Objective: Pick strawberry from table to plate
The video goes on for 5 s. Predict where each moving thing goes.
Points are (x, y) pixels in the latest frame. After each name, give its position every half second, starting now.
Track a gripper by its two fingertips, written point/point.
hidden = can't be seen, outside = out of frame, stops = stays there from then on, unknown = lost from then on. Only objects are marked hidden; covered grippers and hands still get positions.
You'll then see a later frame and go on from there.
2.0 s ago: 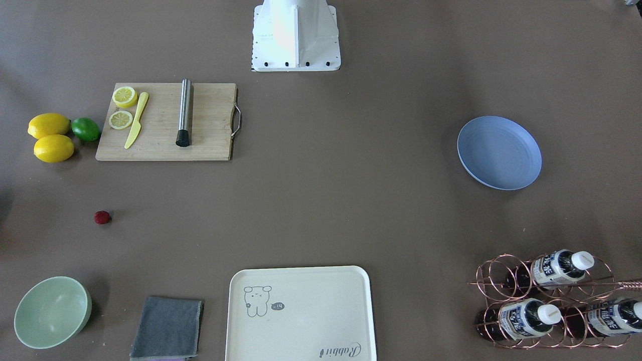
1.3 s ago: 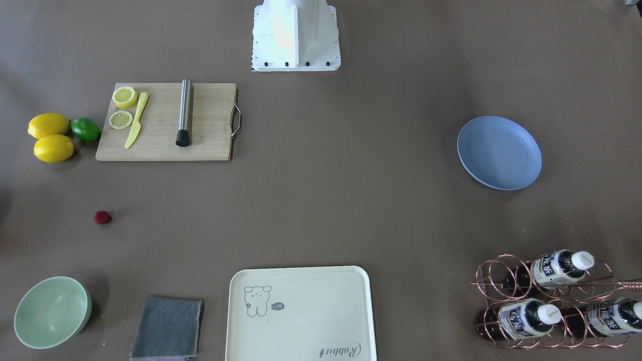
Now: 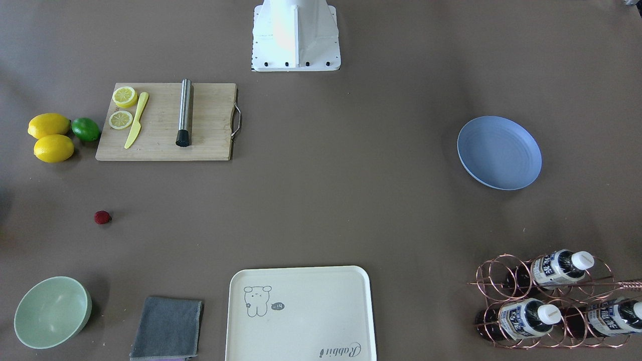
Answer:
blue plate: (500, 152) (500, 152) (500, 152) (500, 152) (500, 152) (500, 152) (500, 152) (500, 152) (494, 153) (476, 155) (458, 157)
robot's left gripper: outside outside outside outside/(625, 130) (607, 170)/(575, 157) (569, 175)/(540, 163) (556, 169)/(530, 157) (544, 167)/(530, 160) (542, 166)/(530, 161) (531, 165)/(530, 165) (504, 165)/(503, 165)

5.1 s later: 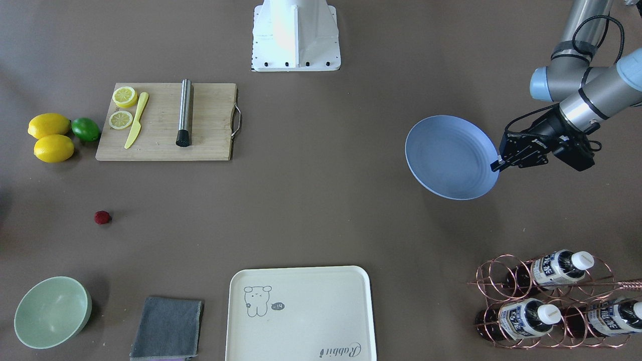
blue plate: (452, 157) (402, 162) (351, 167) (315, 170) (298, 171) stops
robot's left gripper: (493, 170)/(492, 169) (431, 186)/(430, 186) (370, 181)/(369, 181) (344, 178)/(343, 178) (340, 179)/(336, 178) (391, 179)/(363, 168) (477, 180)/(444, 166) (586, 174)/(549, 157) (628, 164)/(590, 147) stops
robot's right gripper: outside outside outside outside outside outside (3, 165)/outside (88, 191)/(49, 191) (121, 218)/(84, 217) (121, 223)/(89, 223) (118, 222)/(99, 222)

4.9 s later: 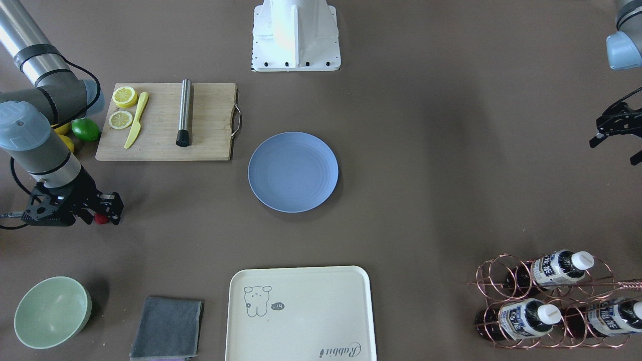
red strawberry: (102, 218) (132, 208) (162, 198) (194, 188) (239, 177) (284, 167) (294, 169) stops
robot's left gripper: (631, 161)/(593, 145) (636, 160)/(598, 144) outside/(616, 137) outside/(640, 133) outside/(640, 131) outside/(639, 128) stops
robot's right gripper: (118, 222)/(93, 222) (125, 219)/(113, 219) (148, 217)/(136, 216) (208, 189)/(197, 186) (272, 164)/(261, 161) (297, 170)/(287, 167) (301, 176)/(290, 173) (306, 182)/(281, 174) (268, 192)/(235, 181) (143, 200)/(102, 195) outside

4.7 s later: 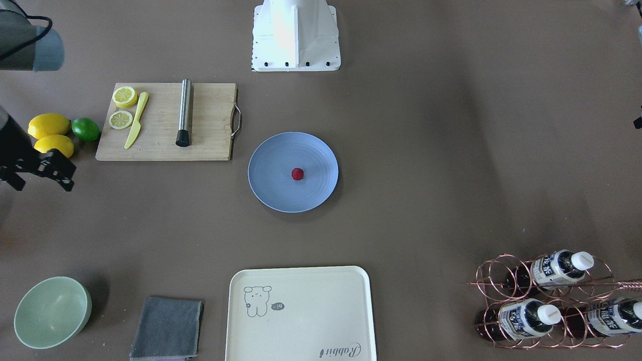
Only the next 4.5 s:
robot's right gripper: (73, 189)/(29, 188) outside outside outside outside stops

